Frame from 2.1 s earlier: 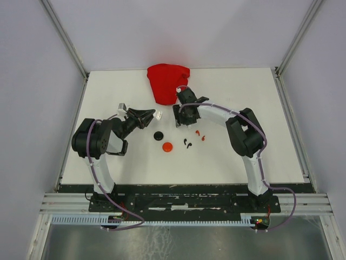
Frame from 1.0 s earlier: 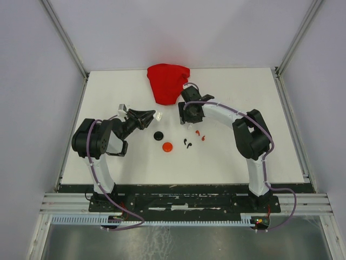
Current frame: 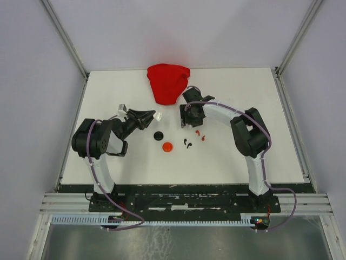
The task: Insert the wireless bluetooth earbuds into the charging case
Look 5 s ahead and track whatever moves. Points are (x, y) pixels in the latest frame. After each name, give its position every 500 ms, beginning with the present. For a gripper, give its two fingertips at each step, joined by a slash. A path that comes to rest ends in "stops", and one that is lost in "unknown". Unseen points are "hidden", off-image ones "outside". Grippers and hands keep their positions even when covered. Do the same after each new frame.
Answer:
white charging case: (158, 116) (158, 116) (158, 116) (158, 116) (158, 115) (159, 115) (160, 115) (165, 115) (170, 115) (173, 113) (173, 112)
white earbud: (190, 127) (190, 127) (190, 127) (190, 127) (190, 127) hidden hidden hidden (175, 106) stops
robot's left gripper: (155, 113)/(155, 111) (155, 113)/(155, 111) (155, 113)/(155, 111) (155, 113)/(154, 111) (155, 113)/(154, 111) (155, 113)/(154, 111) (156, 113)/(155, 111) (164, 113)/(164, 111) (169, 113)/(168, 111) (171, 110)/(170, 108) (172, 108)/(171, 105)
robot's right gripper: (182, 126)/(193, 126) (181, 126)/(191, 125) (182, 125)/(191, 124) (186, 125)/(192, 124) (188, 125)/(191, 125) (188, 125)/(190, 124) (186, 115)/(188, 114) (178, 107)/(180, 106) (175, 105)/(177, 104) stops

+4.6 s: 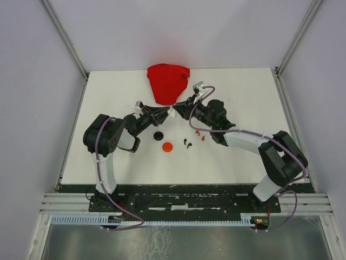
white charging case: (173, 113) (173, 111) (173, 110) (173, 110) (173, 110) (174, 110) (175, 110) (177, 112) (179, 116) stops
robot's left gripper: (171, 110)/(170, 107) (172, 108)/(171, 105) (172, 108)/(171, 105) (172, 108)/(171, 105) (172, 108)/(171, 105) (172, 107)/(170, 104) (172, 106)/(170, 103) (175, 110)/(174, 108) (176, 112)/(176, 110) stops
robot's right gripper: (173, 106)/(175, 105) (173, 107)/(174, 106) (173, 108)/(175, 107) (174, 107)/(175, 106) (174, 107)/(175, 106) (174, 109)/(177, 107) (173, 108)/(183, 102) (188, 101)/(202, 98) (190, 117)/(204, 113) (187, 120)/(199, 116) (181, 120)/(194, 116)

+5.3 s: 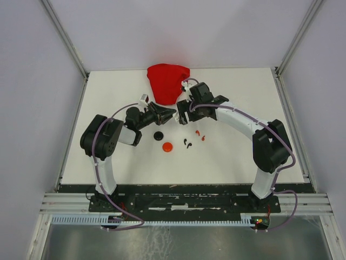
white charging case: (177, 116) (176, 112) (176, 111) (177, 111) (178, 111) (176, 112) (169, 112) (170, 108) (176, 112) (183, 113) hidden
robot's left gripper: (176, 113)/(176, 111) (174, 109)/(174, 107) (176, 107)/(176, 104) (179, 110)/(178, 107) (178, 111)/(177, 109) (174, 112)/(173, 110) (166, 112)/(166, 109) (166, 107)/(167, 105) (173, 111)/(174, 110) (178, 111)/(180, 110) (177, 115)/(181, 110)
robot's right gripper: (180, 122)/(192, 117) (183, 121)/(196, 116) (179, 121)/(191, 113) (177, 119)/(190, 110) (182, 113)/(196, 105) (193, 112)/(209, 105) (200, 105)/(218, 102) (199, 109)/(217, 106) stops

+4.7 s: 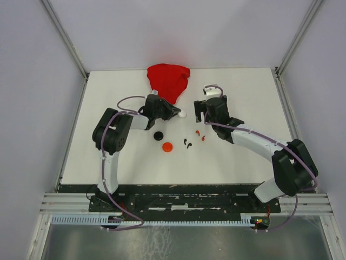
black charging case: (158, 135) (158, 135) (158, 135) (158, 135) (158, 135) (158, 135) (159, 135) (164, 128) (171, 127) (174, 126) (174, 125)
robot's left gripper: (178, 112)/(180, 111) (174, 115)/(179, 109) (149, 115)/(153, 109) (135, 123)/(138, 116) (132, 124)/(135, 117) (132, 124)/(135, 117) (133, 125)/(136, 118) (138, 120)/(140, 113) (146, 118)/(149, 112) (163, 123)/(165, 118) (166, 120)/(168, 117)
robot's right gripper: (199, 111)/(216, 108) (196, 114)/(213, 109) (170, 128)/(183, 120) (156, 138)/(168, 129) (155, 141)/(166, 132) (157, 140)/(164, 133) (158, 138)/(164, 132) (161, 127)/(167, 121) (169, 128)/(175, 121) (171, 129)/(176, 122) (172, 129)/(177, 122)

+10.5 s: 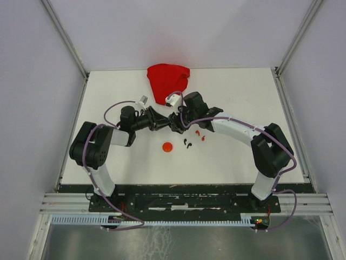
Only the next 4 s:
black charging case: (174, 124) (174, 124) (176, 120) (180, 115) (181, 115) (173, 112) (165, 110) (163, 112) (161, 113)
robot's left gripper: (171, 123)/(172, 121) (171, 123)/(172, 121) (171, 120)/(172, 118) (177, 113)/(178, 112) (178, 113)/(179, 111) (178, 111)/(179, 109) (162, 108)/(162, 106) (158, 110)/(158, 108) (156, 110)/(156, 108)
robot's right gripper: (172, 129)/(177, 122) (172, 130)/(178, 121) (181, 109)/(195, 100) (184, 111)/(199, 106) (185, 113)/(200, 108) (185, 116)/(200, 111) (188, 126)/(200, 122) (182, 136)/(189, 133) (183, 139)/(189, 136)

